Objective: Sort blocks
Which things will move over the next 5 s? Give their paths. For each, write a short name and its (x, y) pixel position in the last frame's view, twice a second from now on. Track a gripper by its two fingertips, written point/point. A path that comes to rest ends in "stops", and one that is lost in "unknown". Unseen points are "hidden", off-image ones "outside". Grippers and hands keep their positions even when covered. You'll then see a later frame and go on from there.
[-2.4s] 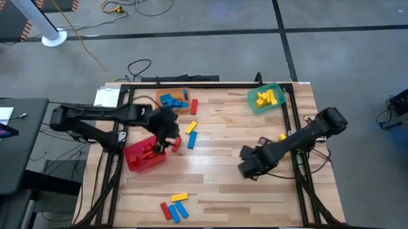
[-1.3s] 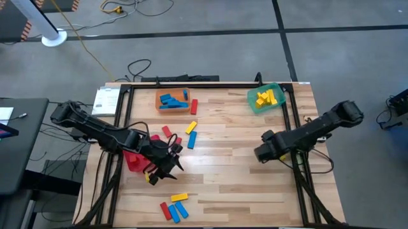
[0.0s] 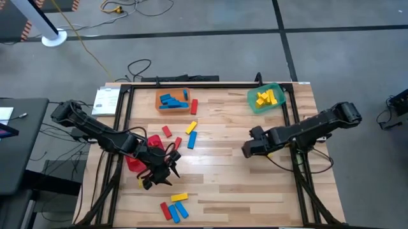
yellow block: (267, 152) (267, 152) (267, 152) (257, 152) (240, 118) hidden (263, 97) (262, 97) (260, 97) hidden hidden
robot's left gripper: (179, 178)/(172, 185) (180, 178)/(173, 185) (179, 178)/(173, 185) (179, 178)/(172, 185) (180, 178)/(173, 185) (180, 179)/(174, 186) (180, 179)/(174, 186) (181, 179)/(175, 187) (181, 179)/(175, 187) (175, 187)/(169, 194) (169, 196)/(163, 203)
robot's right gripper: (249, 147)/(255, 144) (261, 152)/(266, 149) (260, 152)/(268, 147) (251, 152)/(253, 150) (236, 124)/(239, 122) (250, 98)/(253, 96) (269, 89)/(272, 88) (270, 88)/(275, 87) (268, 88)/(277, 87) (262, 87)/(271, 85) (252, 94)/(260, 90)

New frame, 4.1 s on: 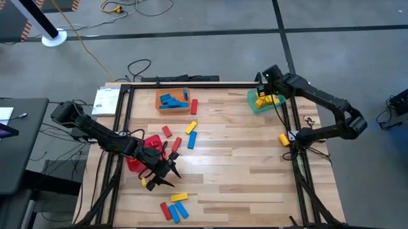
blue block: (174, 214) (174, 214) (174, 214) (174, 214) (175, 213) (176, 212) (179, 211) (181, 210) hidden (163, 162) (154, 146)
blue block: (182, 209) (182, 209) (182, 209) (182, 209) (182, 209) (183, 208) (187, 205) stops
robot's left gripper: (181, 179)/(175, 187) (175, 187)/(169, 195) (170, 196)/(163, 204) (178, 207)/(171, 214) (177, 215)/(170, 222) (180, 210)/(174, 217) (181, 207)/(179, 209) (181, 206)/(179, 207) (177, 191)/(175, 192) (164, 161)/(163, 163) (146, 141)/(146, 143)
robot's right gripper: (268, 88)/(277, 86) (260, 88)/(269, 85) (249, 96)/(257, 92) (241, 106)/(249, 100) (237, 115)/(243, 109) (235, 119)/(242, 113) (235, 121)/(241, 114) (234, 125)/(240, 118) (235, 134)/(239, 125) (252, 139)/(257, 131) (264, 139)/(271, 132)

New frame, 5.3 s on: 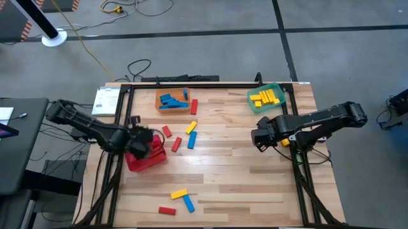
blue block: hidden (162, 102) (169, 102) (172, 102) stops
robot's left gripper: (145, 133)/(145, 135) (160, 114)/(160, 116) (164, 102)/(164, 104) (168, 99)/(169, 101) (168, 96)/(171, 102) (178, 97)/(180, 105) (183, 113)/(184, 122) (185, 117)/(185, 127) (185, 120)/(185, 129) (185, 122)/(185, 132) (185, 125)/(184, 135)
robot's right gripper: (266, 138)/(274, 132) (268, 140)/(276, 134) (274, 143)/(282, 137) (276, 145)/(285, 140) (277, 145)/(285, 140) (271, 147)/(279, 144) (271, 150)/(277, 144) (273, 144)/(278, 137) (274, 137)/(280, 131) (276, 136)/(282, 130) (277, 135)/(284, 132)

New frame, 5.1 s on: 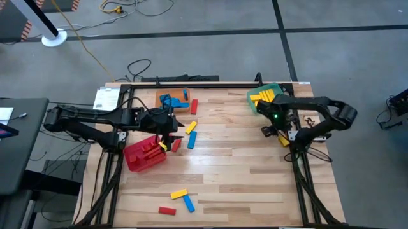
yellow block: (284, 139) (284, 141) (280, 146) (247, 134) (255, 117) (264, 99) (268, 99) (267, 100) (266, 100) (266, 99) hidden
robot's left gripper: (185, 126)/(184, 136) (185, 128)/(184, 137) (185, 127)/(184, 137) (180, 131)/(179, 141) (178, 146)/(176, 155) (169, 159)/(167, 168) (166, 168)/(163, 176) (166, 170)/(163, 179) (166, 170)/(164, 179) (164, 193)/(159, 202) (167, 206)/(163, 215)
robot's right gripper: (278, 136)/(285, 133) (280, 140)/(286, 137) (278, 144)/(282, 141) (245, 135)/(248, 132) (234, 101)/(237, 97) (256, 90)/(260, 88) (263, 97)/(267, 95) (259, 99)/(266, 95) (256, 100)/(265, 95) (250, 97)/(258, 91) (244, 101)/(252, 94)

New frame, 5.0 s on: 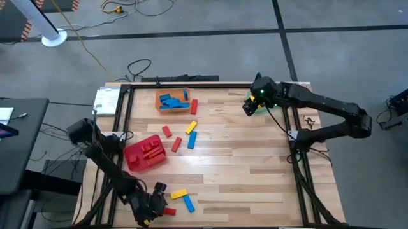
red block: (167, 211) (167, 211) (169, 208) (171, 204) (171, 204) (171, 204) hidden hidden hidden (157, 182) hidden
robot's left gripper: (167, 206)/(163, 215) (166, 206)/(163, 216) (165, 204)/(163, 214) (165, 197)/(165, 198) (168, 196)/(165, 203) (173, 198)/(168, 206) (175, 204)/(169, 212) (176, 206)/(171, 213) (172, 206)/(169, 209) (167, 195)/(165, 198) (159, 154)/(159, 158)
robot's right gripper: (244, 101)/(252, 94) (240, 106)/(247, 99) (238, 113)/(245, 105) (238, 114)/(244, 105) (237, 118)/(243, 109) (236, 120)/(242, 111) (236, 120)/(242, 111) (236, 121)/(242, 112) (236, 121)/(242, 112) (236, 121)/(241, 112) (234, 128)/(239, 119)

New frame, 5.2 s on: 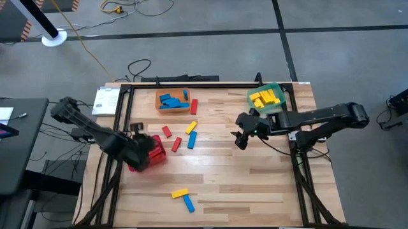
blue block: (192, 140) (192, 140) (192, 140) (192, 140) (192, 140) (192, 140) (192, 140) (195, 142) (200, 145) (203, 147) (203, 146)
robot's left gripper: (152, 142)/(153, 146) (151, 138)/(152, 141) (149, 138)/(152, 144) (158, 146)/(159, 155) (163, 161)/(161, 171) (165, 162)/(164, 172) (166, 164)/(164, 174) (166, 165)/(165, 175) (166, 165)/(165, 175) (166, 165)/(164, 175) (165, 168)/(162, 178)
robot's right gripper: (232, 132)/(237, 123) (216, 146)/(219, 136) (205, 152)/(207, 141) (198, 151)/(197, 140) (198, 143)/(194, 133) (192, 145)/(188, 135) (192, 147)/(188, 138) (195, 147)/(192, 138) (203, 152)/(201, 143) (202, 151)/(198, 142) (207, 145)/(202, 136)

